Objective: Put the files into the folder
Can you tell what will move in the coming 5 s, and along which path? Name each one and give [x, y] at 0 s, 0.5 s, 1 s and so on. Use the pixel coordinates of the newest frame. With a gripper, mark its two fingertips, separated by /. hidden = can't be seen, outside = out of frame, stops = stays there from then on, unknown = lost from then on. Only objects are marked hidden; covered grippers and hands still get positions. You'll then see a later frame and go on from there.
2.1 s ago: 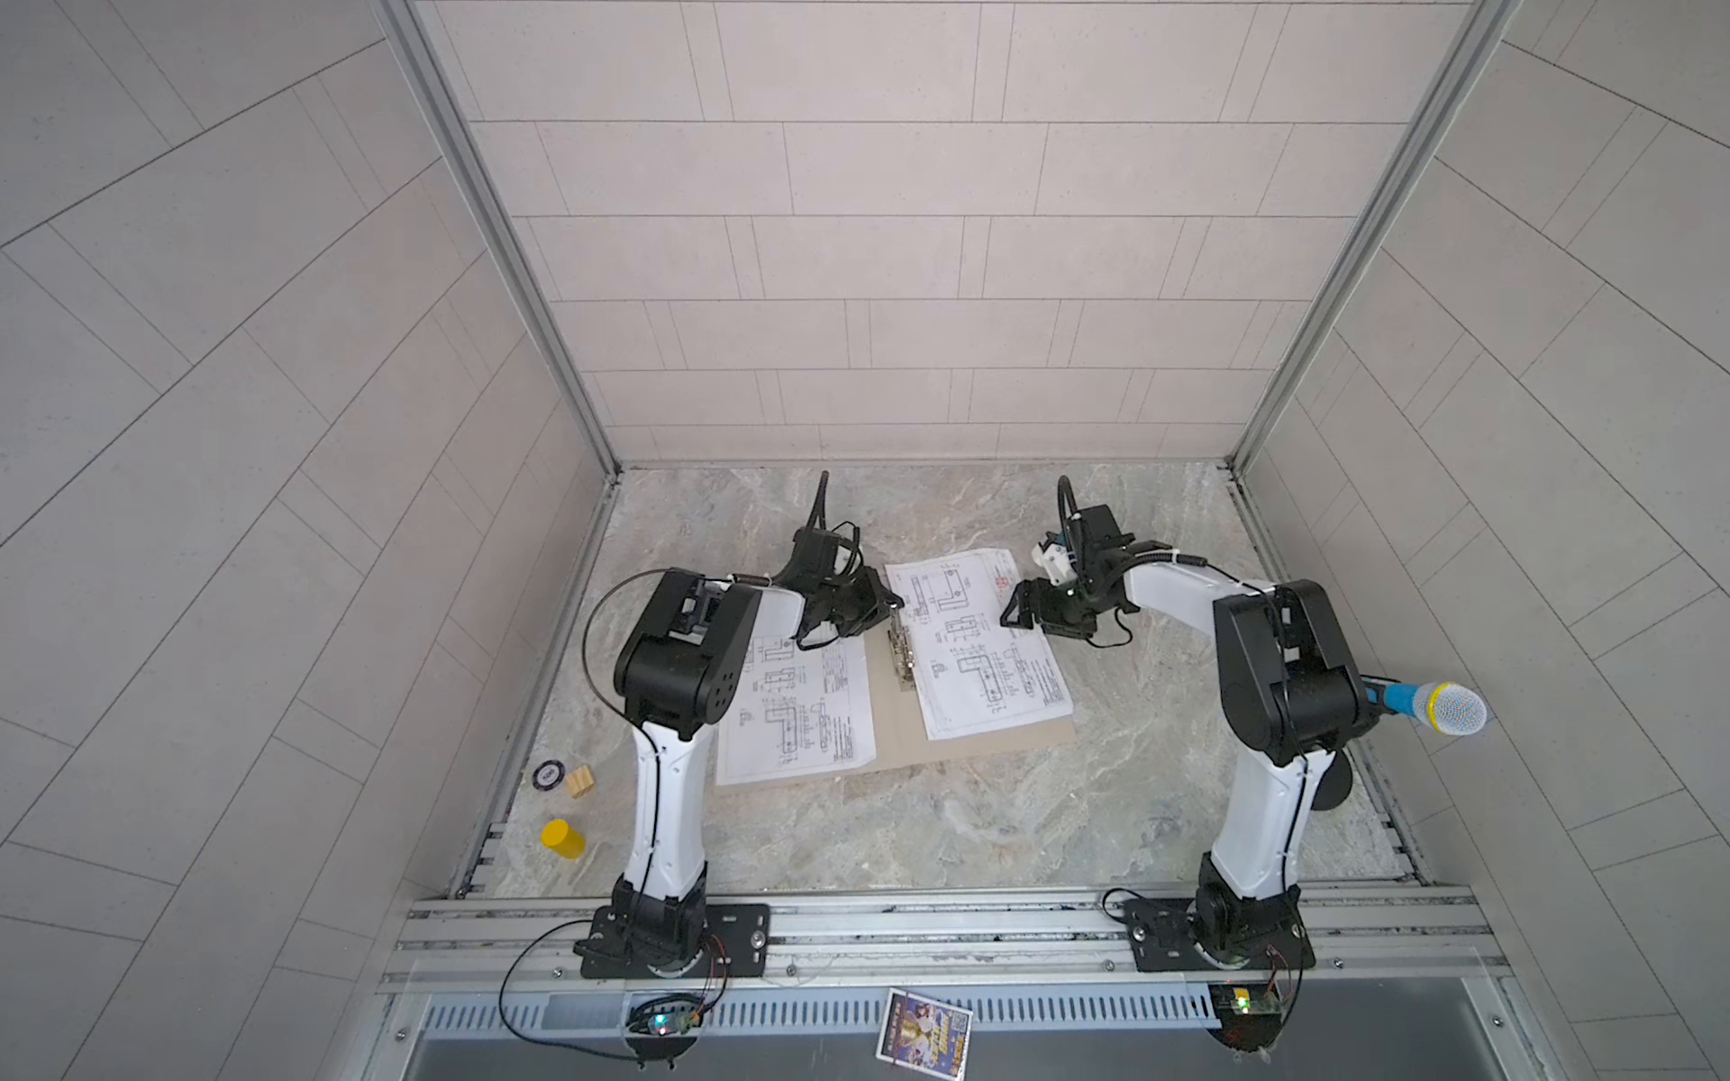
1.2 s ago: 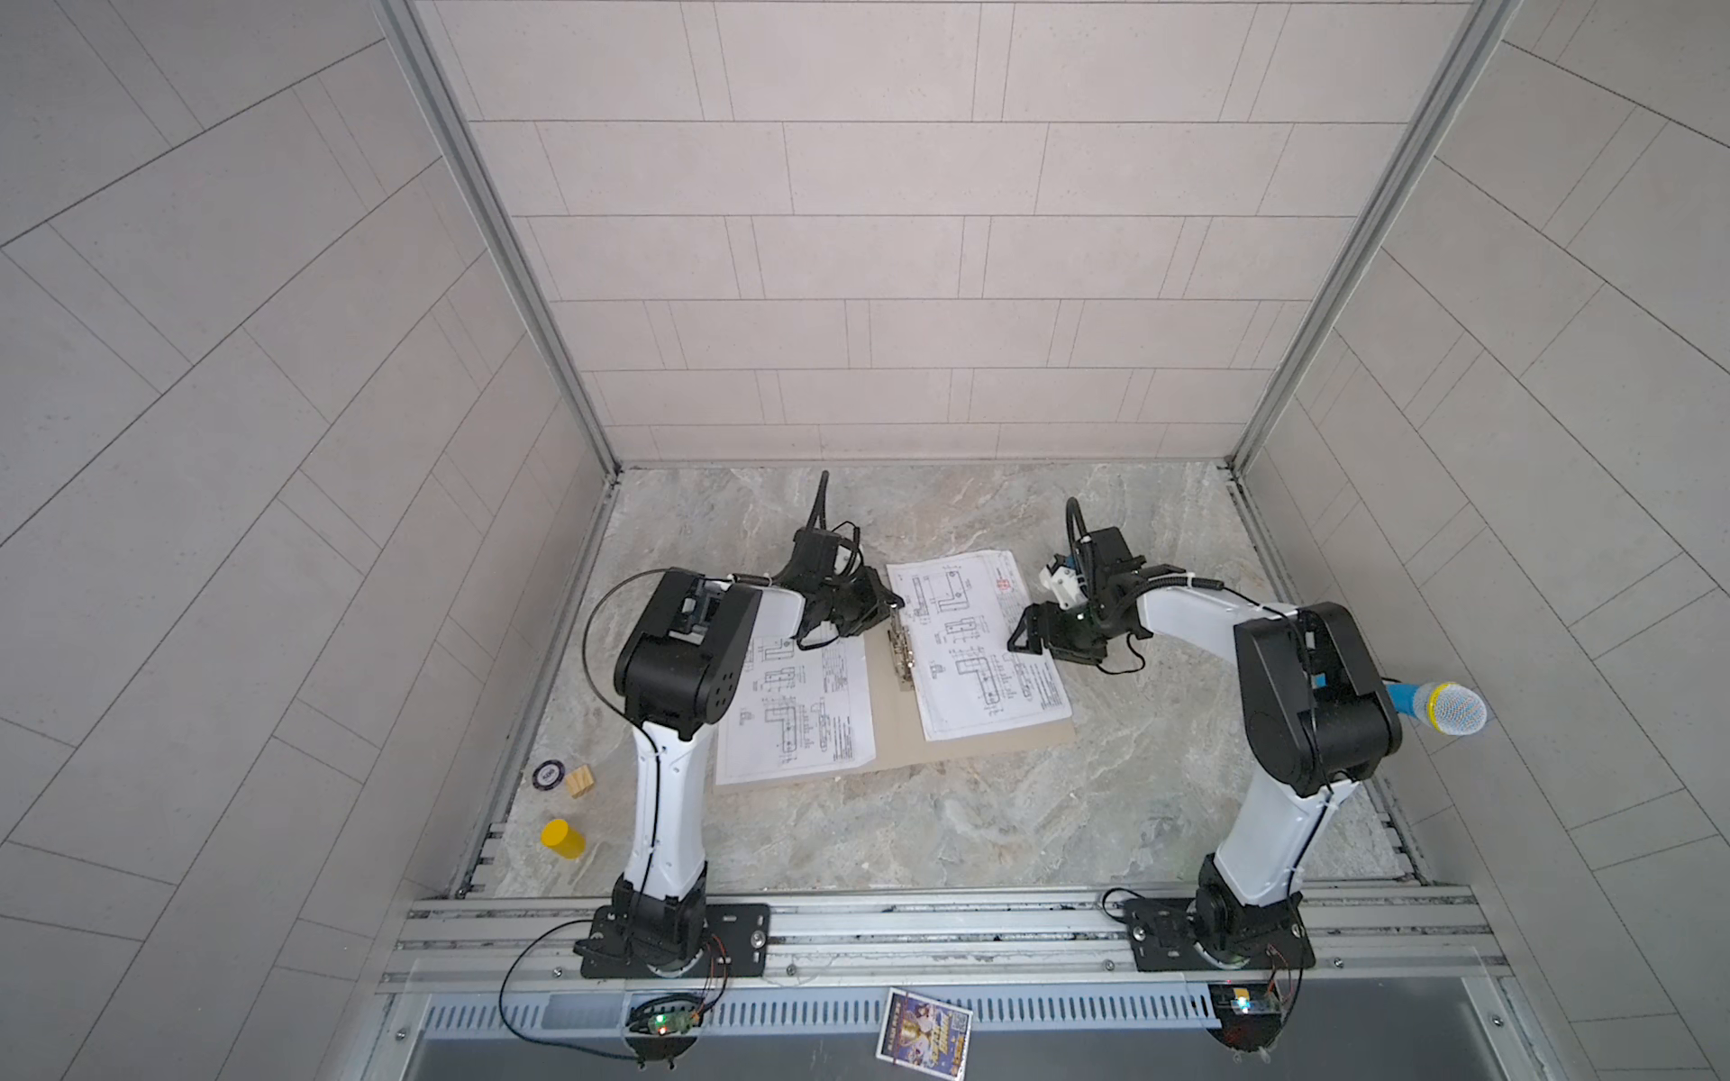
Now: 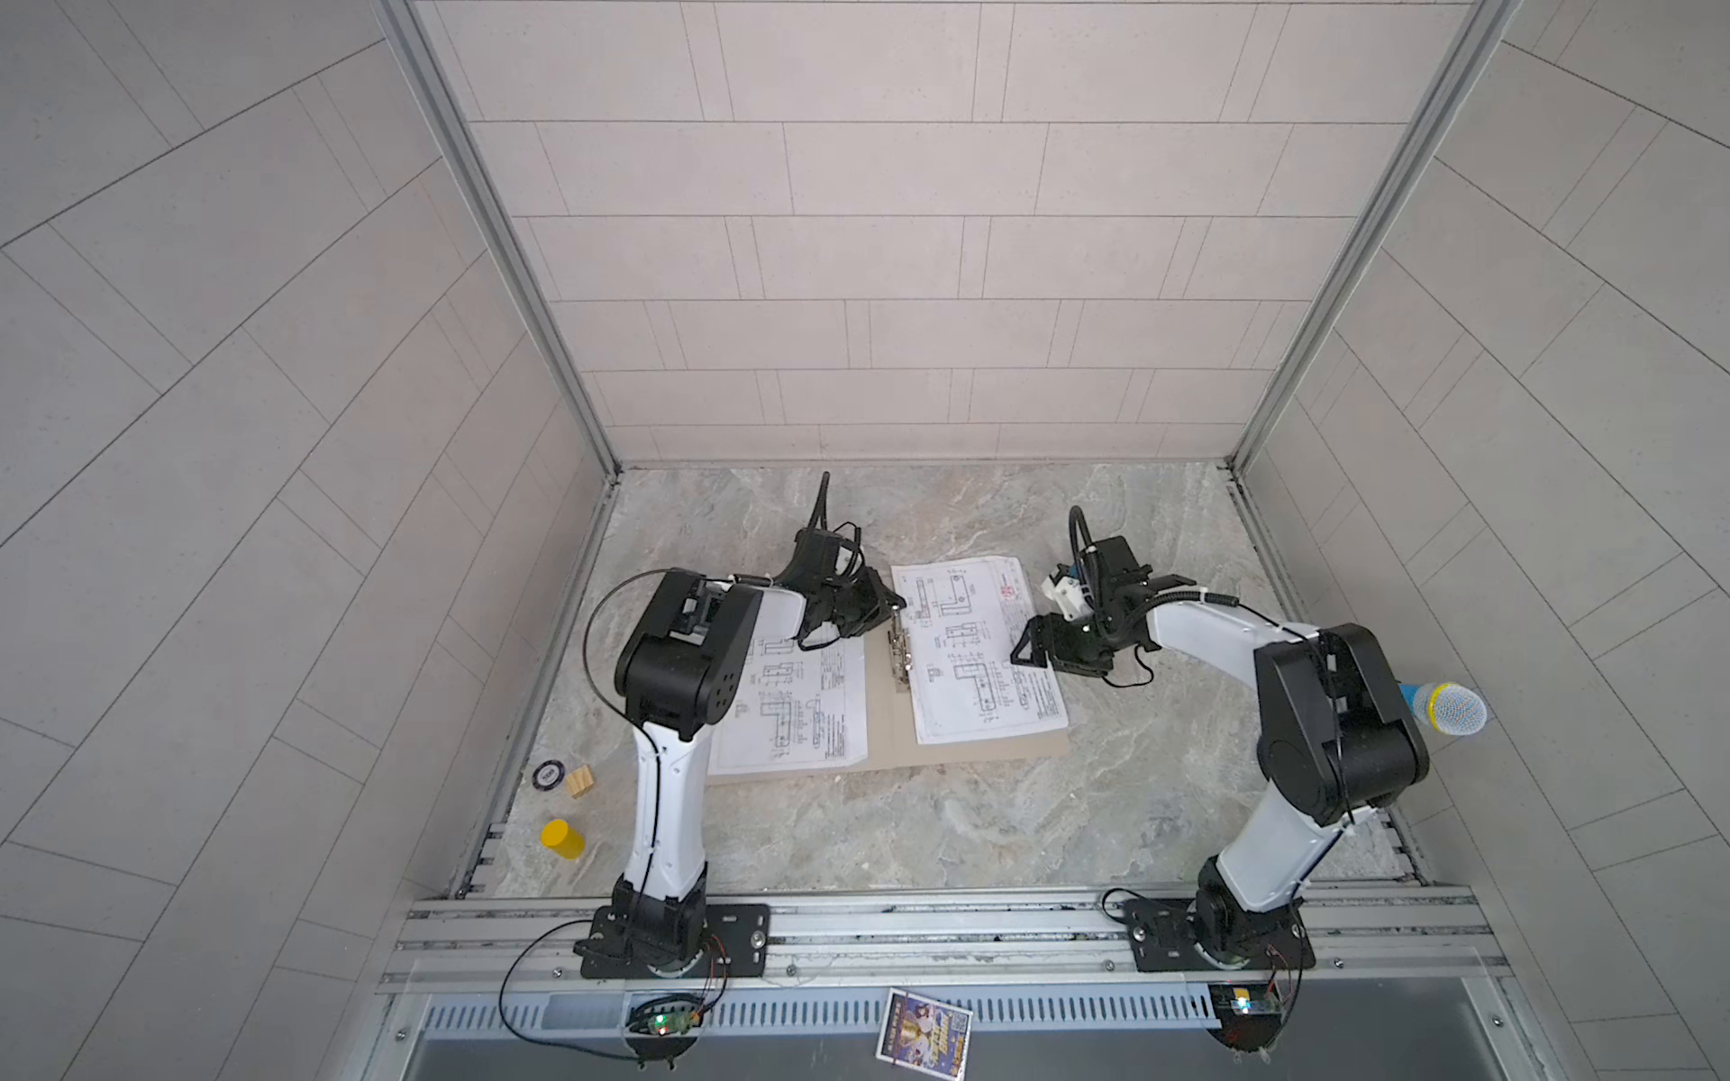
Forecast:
left gripper: [905, 605]/[900, 597] [907, 605]/[902, 597] [902, 598]/[897, 590] [894, 592]/[888, 584] [887, 607]/[882, 599] [881, 626]/[875, 618] stops
right gripper: [1014, 665]/[1011, 657] [1012, 673]/[1009, 665] [1012, 678]/[1009, 670] [1008, 673]/[1006, 664] [973, 641]/[970, 630] [914, 643]/[911, 632] [895, 643]/[892, 635] stops

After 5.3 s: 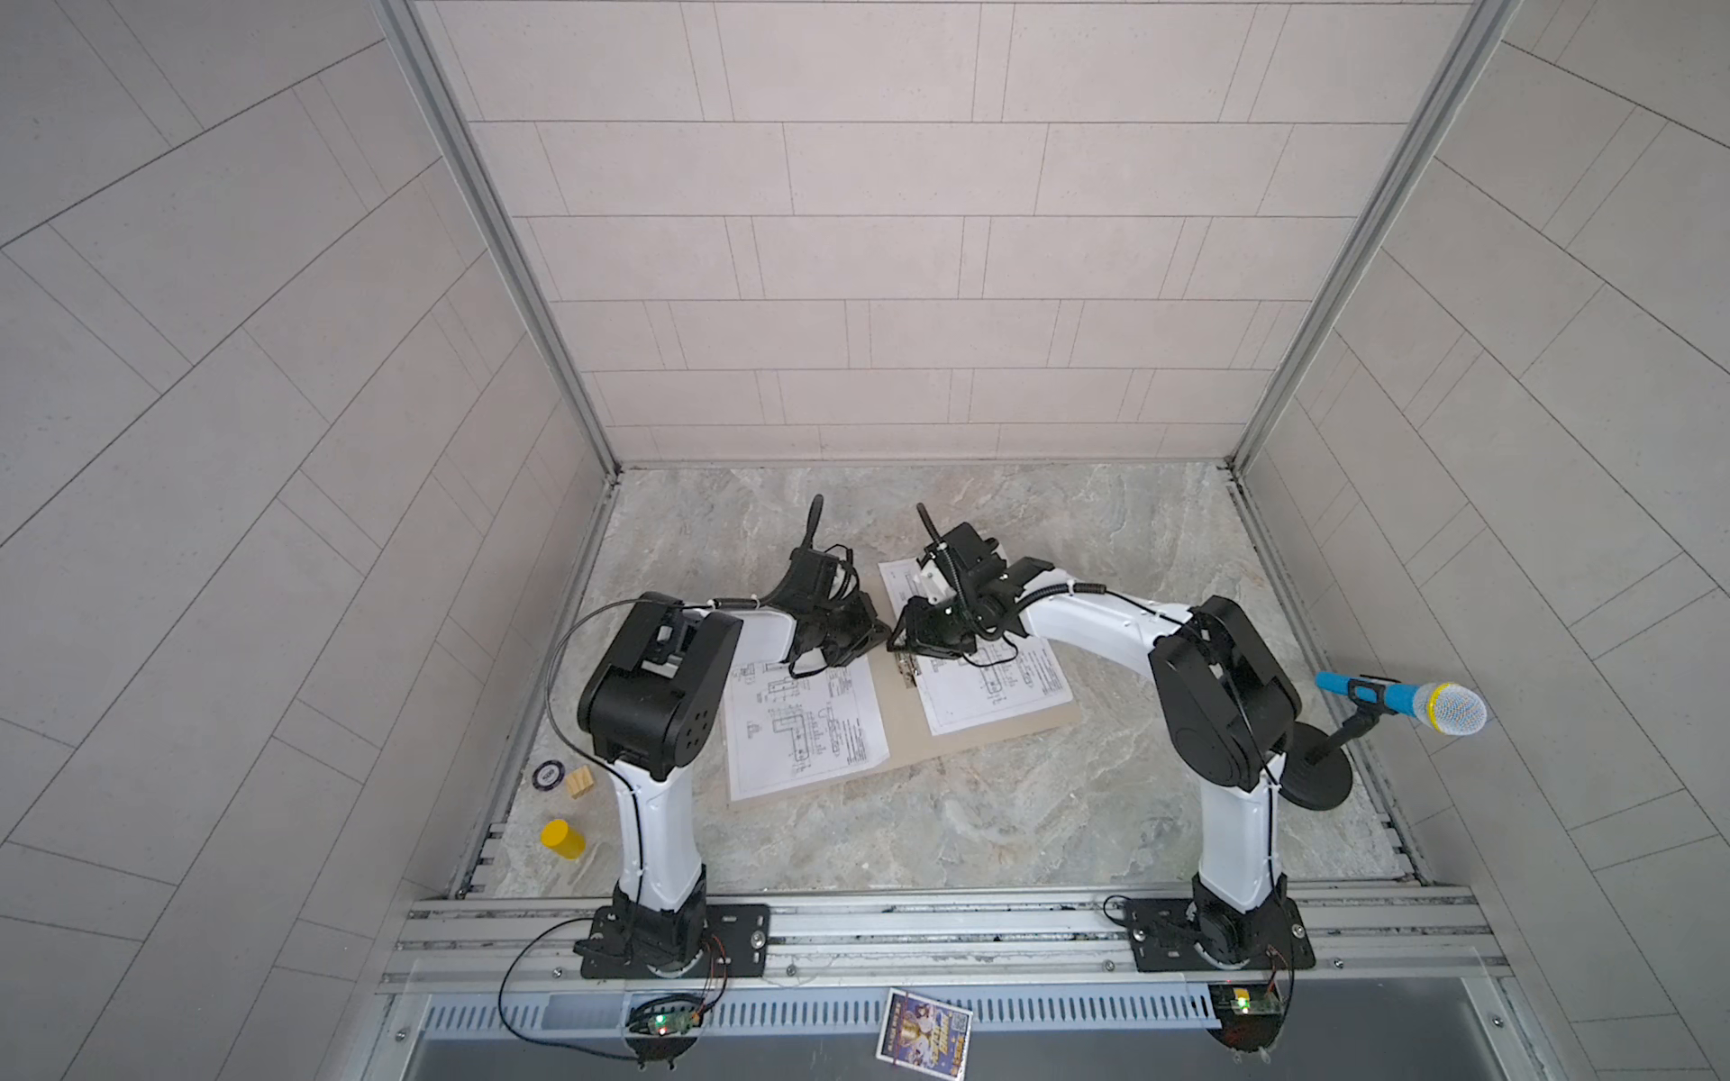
right gripper: [889, 651]/[887, 643] [893, 646]/[890, 637] [895, 648]/[892, 640] [896, 652]/[893, 644] [897, 654]/[894, 646] [902, 662]/[899, 654] [907, 669]/[904, 661] stops

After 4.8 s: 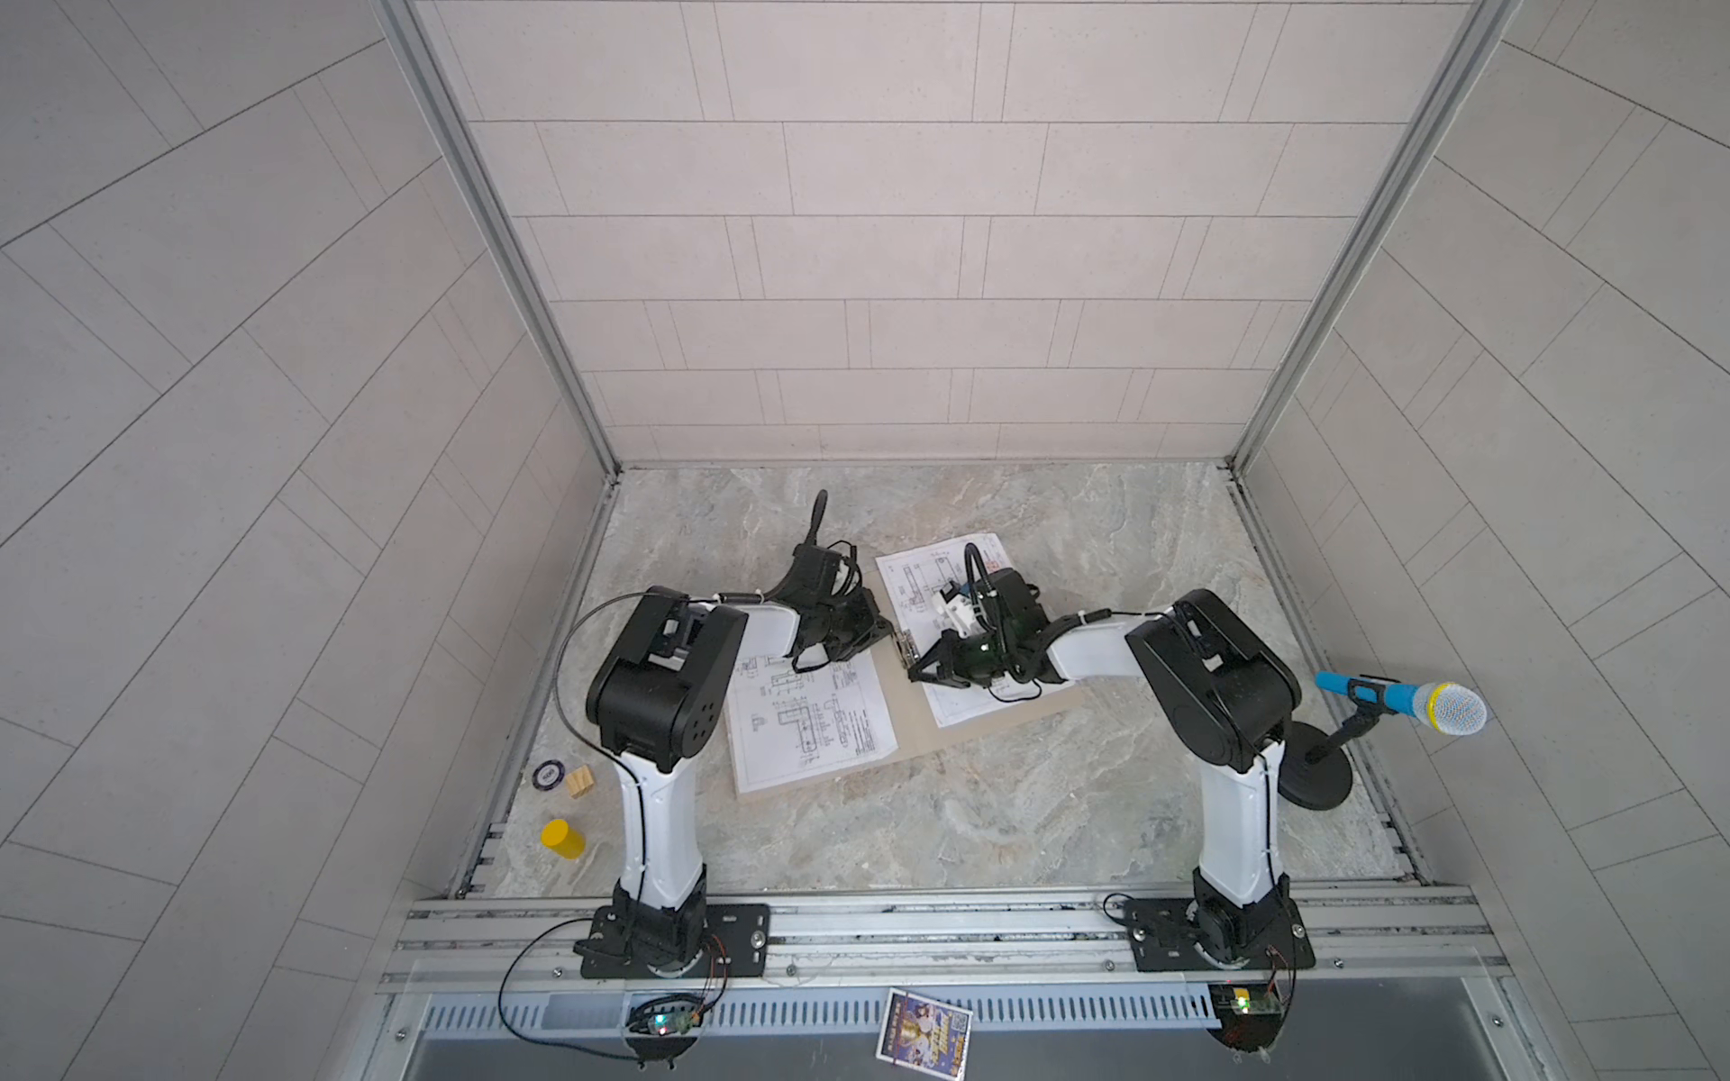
right gripper: [911, 678]/[908, 670] [905, 676]/[903, 668] [899, 674]/[897, 666] [893, 673]/[891, 665] [895, 673]/[892, 665] [898, 673]/[895, 665] [898, 673]/[895, 665] [911, 670]/[908, 662] [928, 668]/[925, 659] [939, 665]/[937, 657] [1001, 635]/[999, 624]

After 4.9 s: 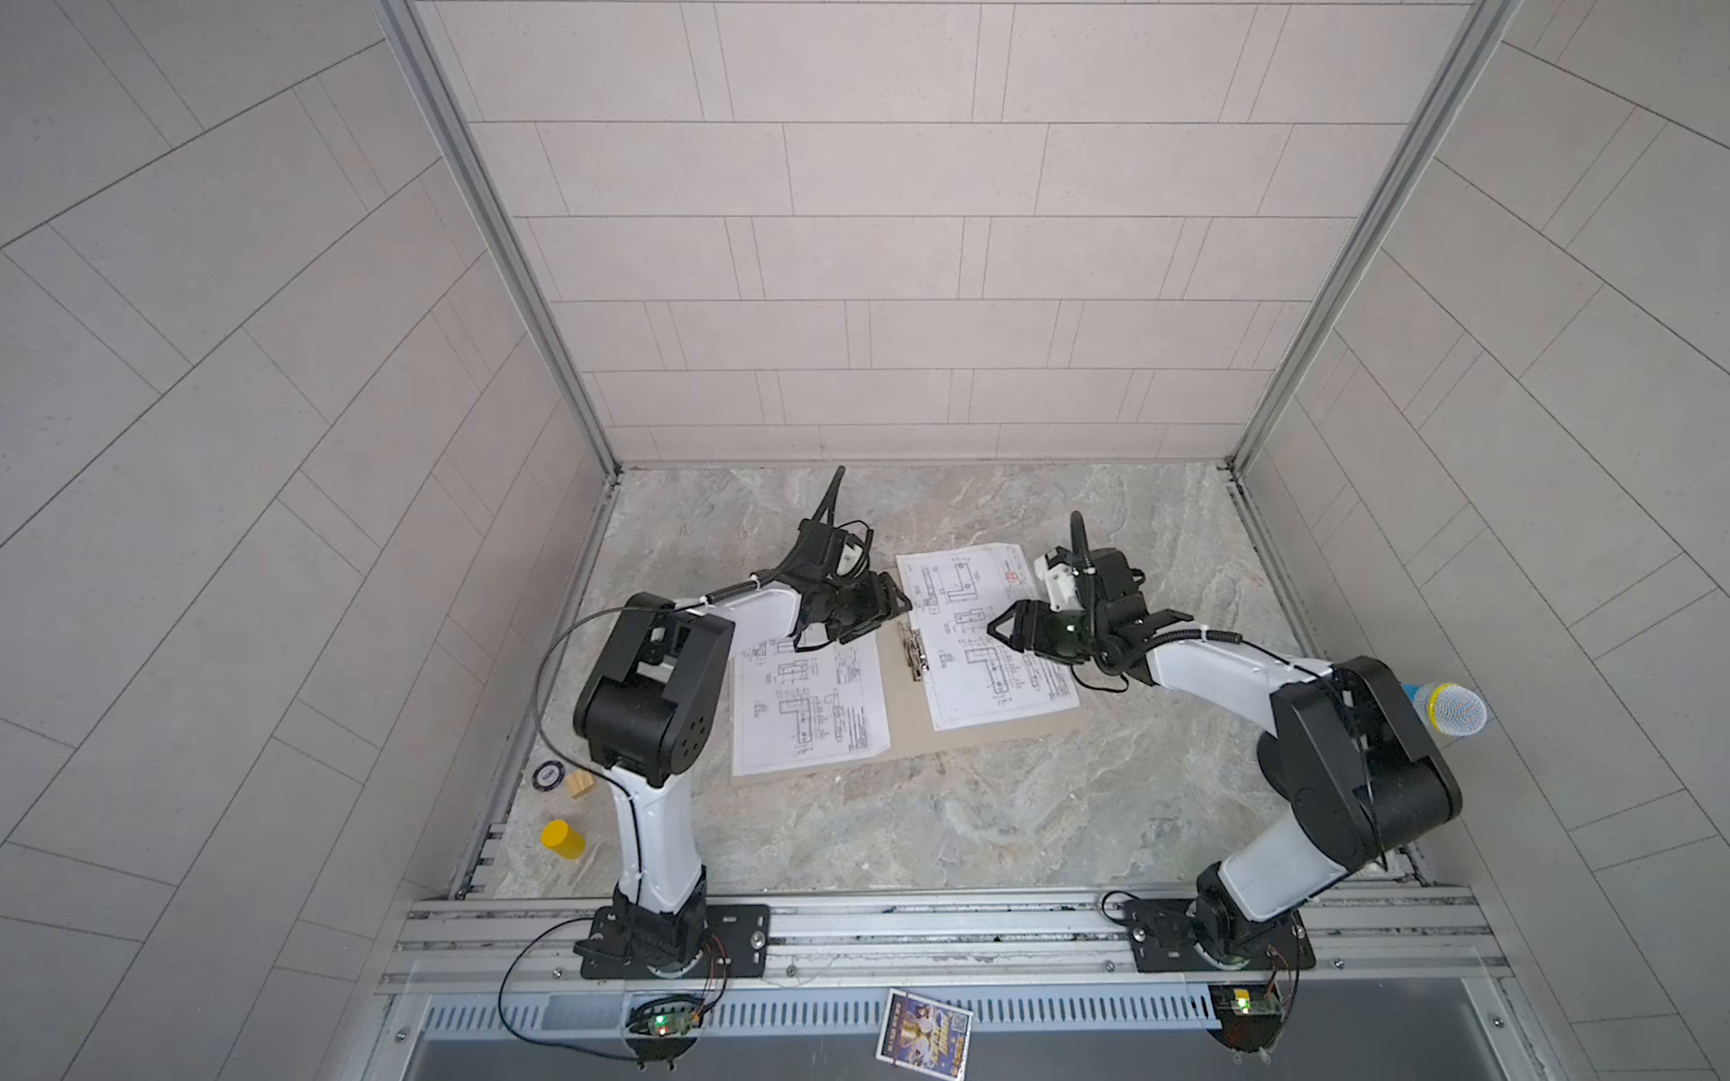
tan folder with metal clip: [900, 657] [900, 657] [900, 657] [900, 657] [900, 657] [902, 657] [911, 657] [911, 654] [914, 649] [921, 642] [941, 632]
white technical drawing sheet: [808, 670] [808, 670] [808, 670] [808, 670] [808, 670] [810, 670] [819, 670] [819, 665] [822, 657] [834, 639] [857, 613]
left gripper: [911, 605]/[903, 597] [841, 630]/[830, 589] [752, 686]/[730, 651] [765, 681]/[744, 645] [779, 676]/[758, 639] [785, 669]/[764, 634] [789, 665]/[773, 640] [787, 651]/[776, 632] [792, 635]/[781, 619] [818, 602]/[807, 587] [876, 568]/[865, 554]
right gripper: [989, 635]/[987, 624] [1049, 632]/[1046, 622] [1065, 649]/[1062, 635] [1057, 645]/[1055, 633] [1050, 641]/[1047, 630] stops

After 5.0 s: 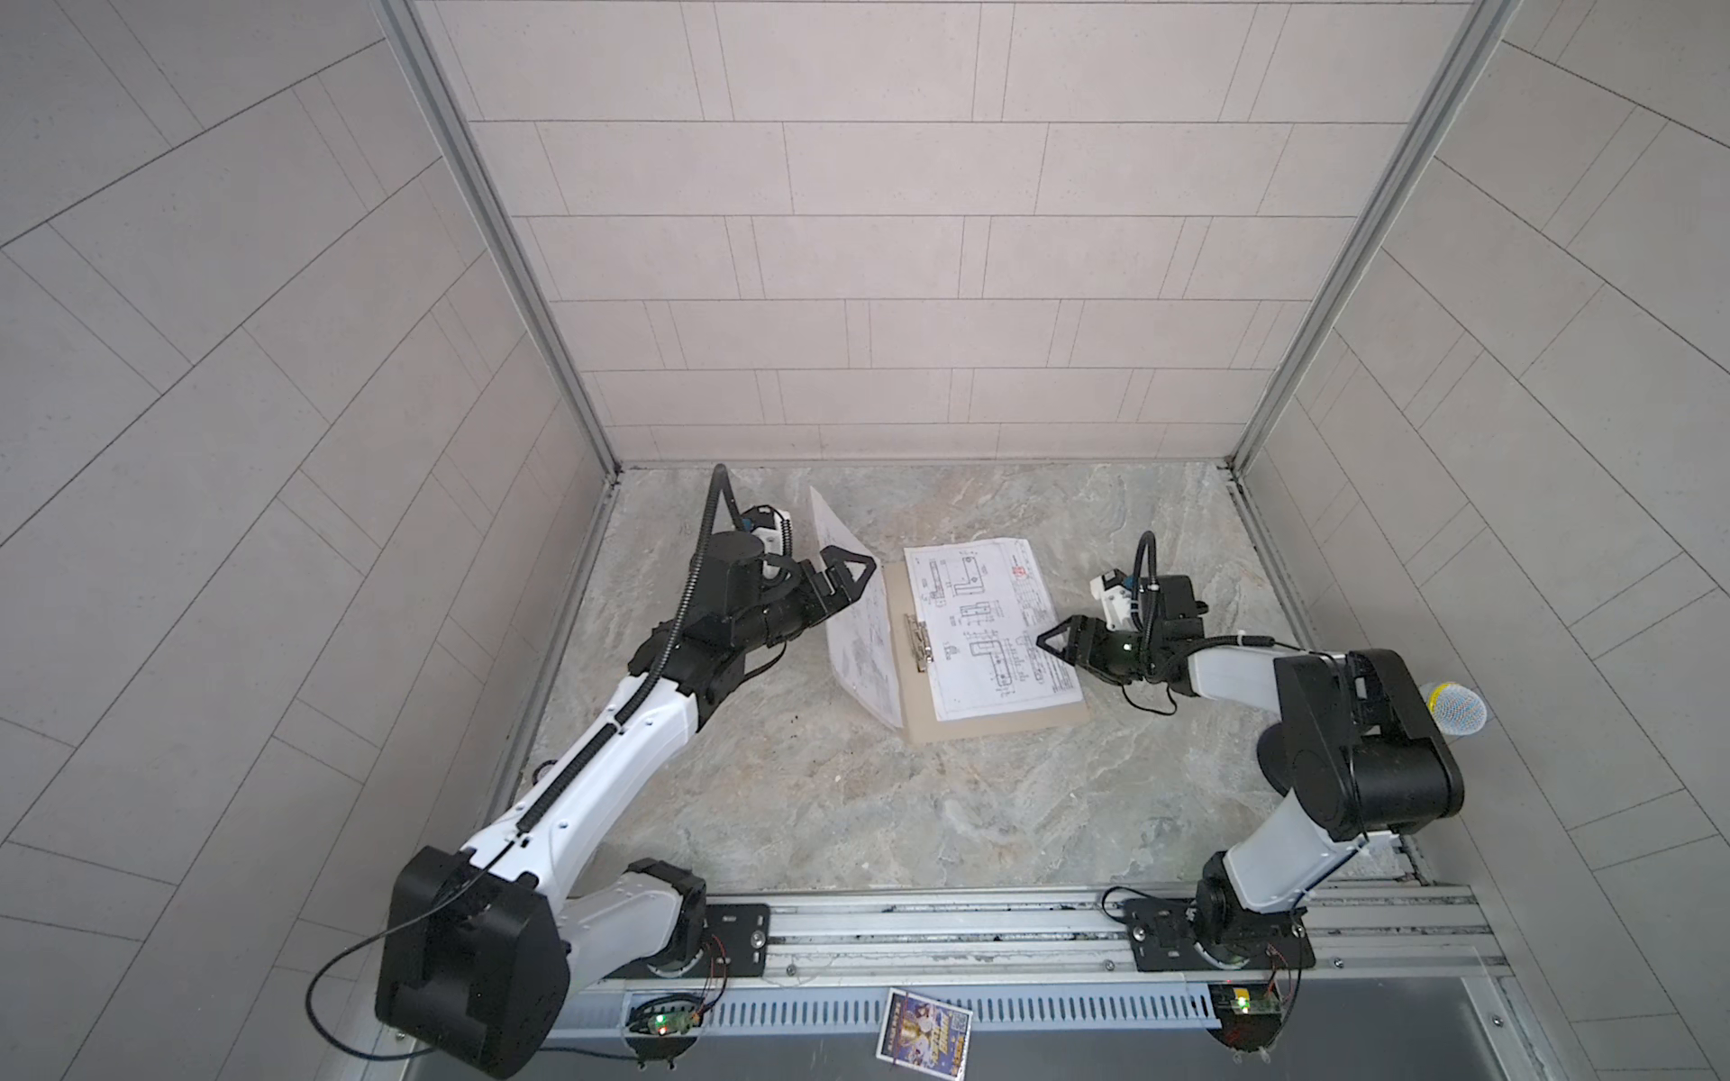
tan folder with metal clip: [941, 632] [957, 628] [973, 624] [981, 634] stops
left gripper: [876, 568]/[865, 554] [947, 588]/[938, 573] [1019, 608]/[1011, 592] [1005, 608]/[994, 593] [958, 626]/[947, 606] [897, 639]/[890, 606] [855, 632]/[850, 596] [812, 625]/[810, 586] [776, 621]/[776, 581] [764, 629]/[765, 593] [752, 638]/[754, 605]
right gripper: [1038, 646]/[1035, 635] [1037, 649]/[1034, 639] [1035, 651]/[1033, 643] [1066, 653]/[1061, 641] [1057, 657]/[1053, 648] [1059, 659]/[1056, 646] [1080, 655]/[1082, 631] [1102, 651]/[1107, 617] [1119, 648]/[1127, 605] stops

